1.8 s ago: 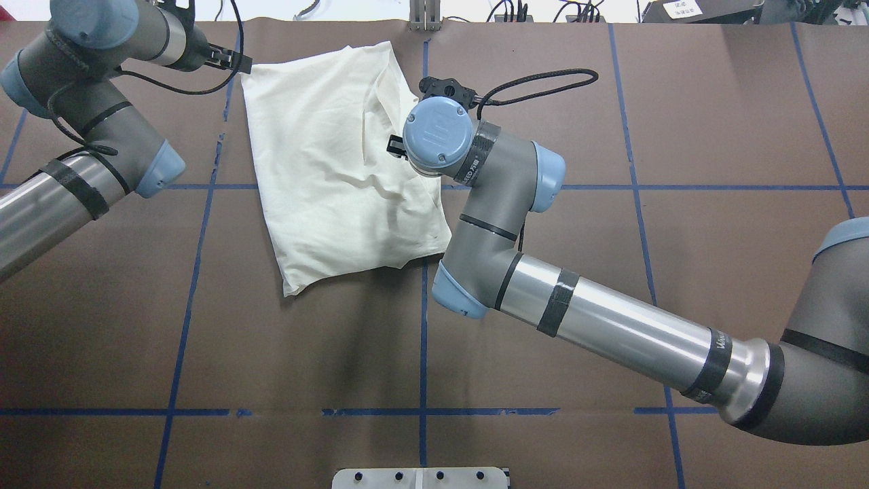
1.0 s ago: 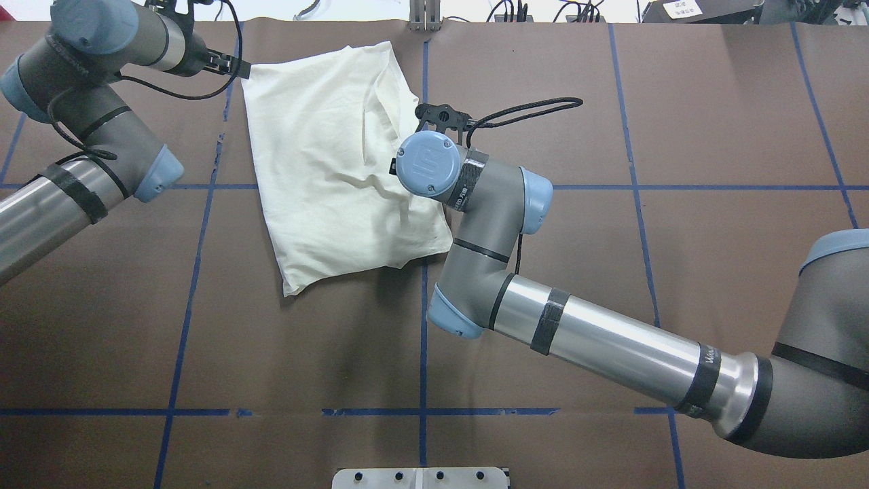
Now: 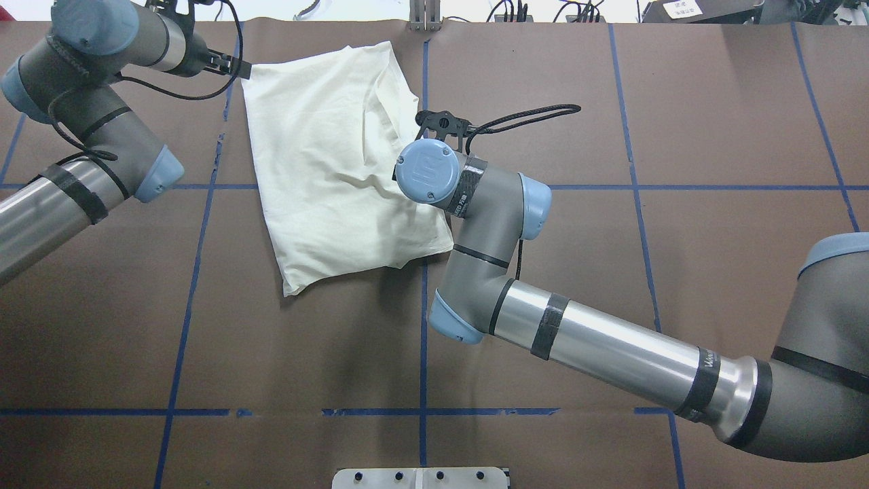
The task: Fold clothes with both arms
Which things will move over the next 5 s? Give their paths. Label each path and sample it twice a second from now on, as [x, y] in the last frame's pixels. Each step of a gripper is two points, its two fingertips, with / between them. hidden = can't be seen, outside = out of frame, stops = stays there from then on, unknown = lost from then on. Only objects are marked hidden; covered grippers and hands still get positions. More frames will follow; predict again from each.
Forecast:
white garment: [342, 167] [348, 169] [358, 174] [398, 198] [408, 206] stops
robot's left gripper: [204, 63]/[248, 75] [203, 64]/[247, 76] [203, 64]/[247, 76] [207, 64]/[251, 77] [226, 69]/[270, 81] [254, 121]/[297, 127] [269, 230]/[311, 227] [304, 304]/[334, 294] [314, 317]/[337, 307] [324, 320]/[348, 310] [332, 318]/[346, 312]
robot's right gripper: [424, 182]/[445, 187] [432, 183]/[432, 183] [448, 191]/[449, 191] [486, 231]/[487, 231] [483, 242]/[505, 245] [480, 235]/[530, 244] [488, 235]/[539, 249] stops

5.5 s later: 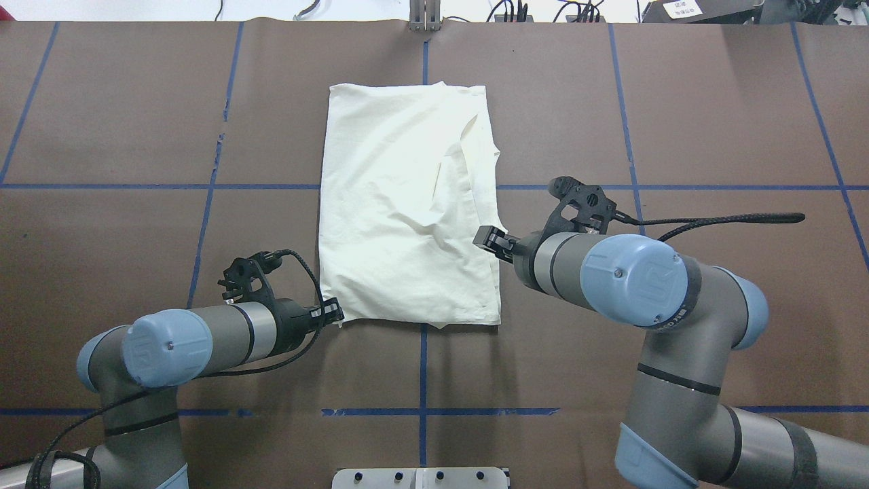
white garment: [409, 206] [409, 206] [409, 206] [409, 206] [409, 206] [409, 206] [409, 206] [409, 206] [409, 206] [408, 207] [403, 242]
robot's right gripper: [483, 242]/[526, 263] [475, 266]/[509, 292] [463, 273]/[498, 304] [454, 276]/[489, 306] [455, 280]/[489, 310] [454, 279]/[487, 307] [451, 276]/[481, 303] [451, 277]/[474, 300] [461, 284]/[464, 286] [459, 280]/[462, 283] [476, 294]/[479, 297]

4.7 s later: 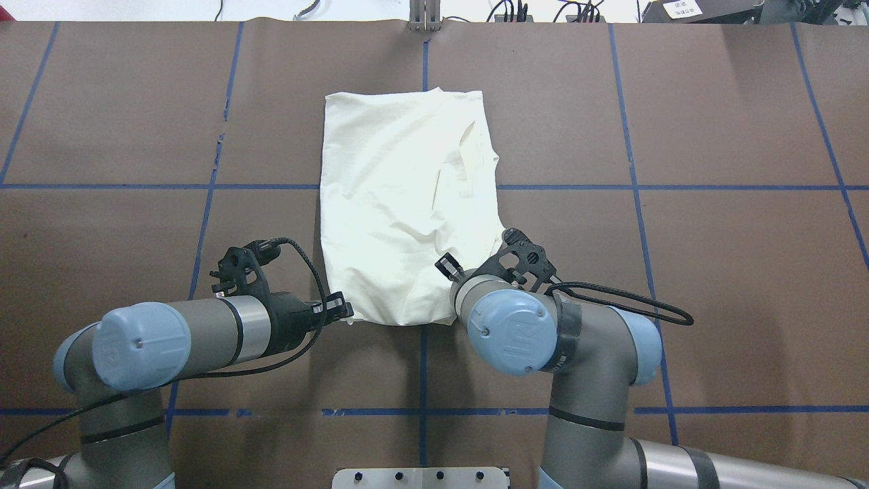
white garment: [407, 208] [401, 257] [398, 254] [396, 245] [394, 236] [394, 230] stops
robot's left gripper: [349, 310]/[350, 309] [331, 323]/[333, 322] [332, 312]/[333, 311] [323, 231]/[325, 230] [318, 186]/[319, 185] [318, 176]/[319, 175] [314, 182]/[325, 181] [290, 201]/[334, 202] [307, 212]/[348, 222] [312, 214]/[347, 236] [321, 231]/[354, 257]
robot's right gripper: [460, 279]/[463, 281] [482, 310]/[485, 313] [474, 298]/[477, 301] [466, 231]/[469, 233] [447, 192]/[449, 195] [457, 187]/[459, 189] [445, 179]/[465, 193] [410, 166]/[458, 186] [422, 157]/[472, 175] [428, 156]/[478, 174] [431, 157]/[481, 175]

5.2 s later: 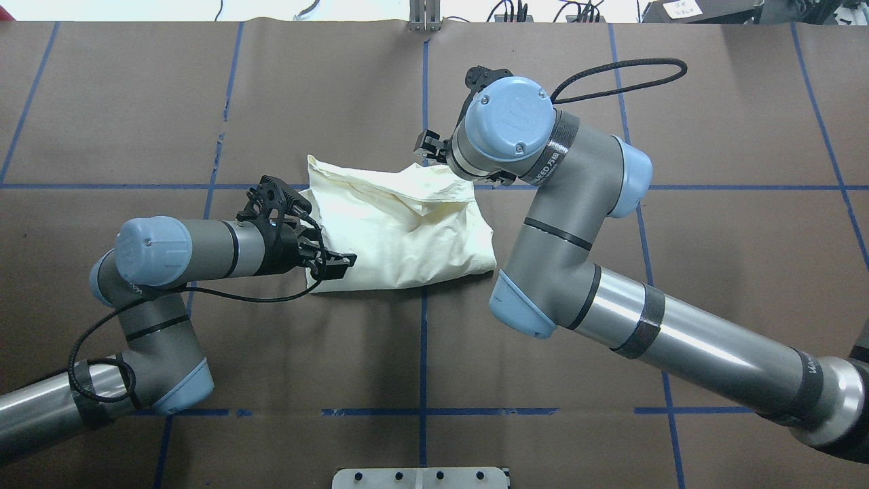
white garment: [396, 228] [394, 230] [384, 240] stops
robot's left gripper: [323, 235]/[355, 261] [343, 246]/[350, 251] [333, 274]/[334, 275] [314, 277]/[337, 303] [313, 280]/[335, 306] [327, 293]/[329, 295] [319, 290]/[323, 295] [278, 241]/[302, 261] [309, 244]/[340, 243] [333, 269]/[367, 261] [330, 284]/[365, 276]
robot's right gripper: [433, 158]/[483, 175] [437, 159]/[487, 177] [440, 160]/[489, 177] [439, 159]/[489, 177] [439, 159]/[489, 177] [440, 157]/[490, 175] [441, 154]/[491, 172] [441, 153]/[491, 170] [443, 149]/[493, 166] stops

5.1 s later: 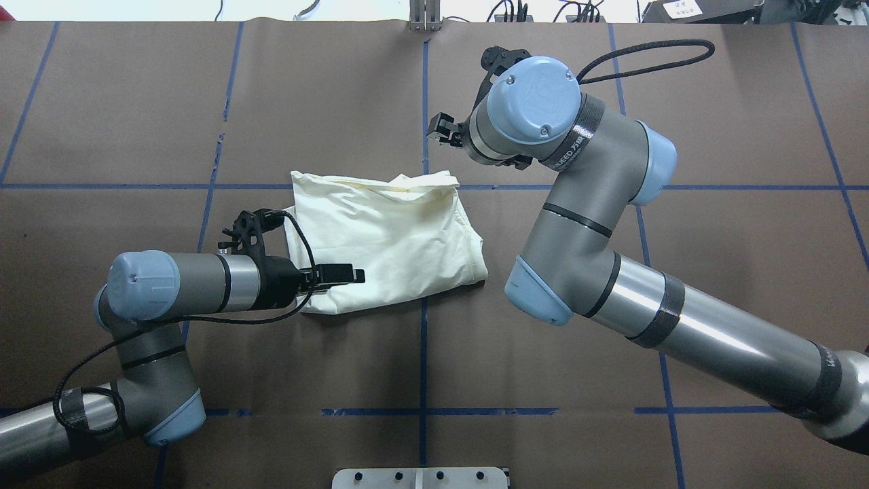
robot's left gripper: [330, 285]/[364, 277] [335, 285]/[370, 278] [302, 228]/[336, 219] [255, 188]/[290, 185] [249, 185]/[285, 183] [249, 186]/[285, 184] [234, 173]/[272, 171] [163, 118]/[207, 128] outside/[49, 64] outside outside
robot's right gripper: [445, 142]/[496, 159] [445, 140]/[496, 157] [434, 144]/[485, 161] [412, 168]/[460, 181] [419, 188]/[466, 191] [428, 178]/[475, 179] [453, 126]/[502, 129] [562, 75]/[614, 71] [769, 46]/[823, 30] outside outside

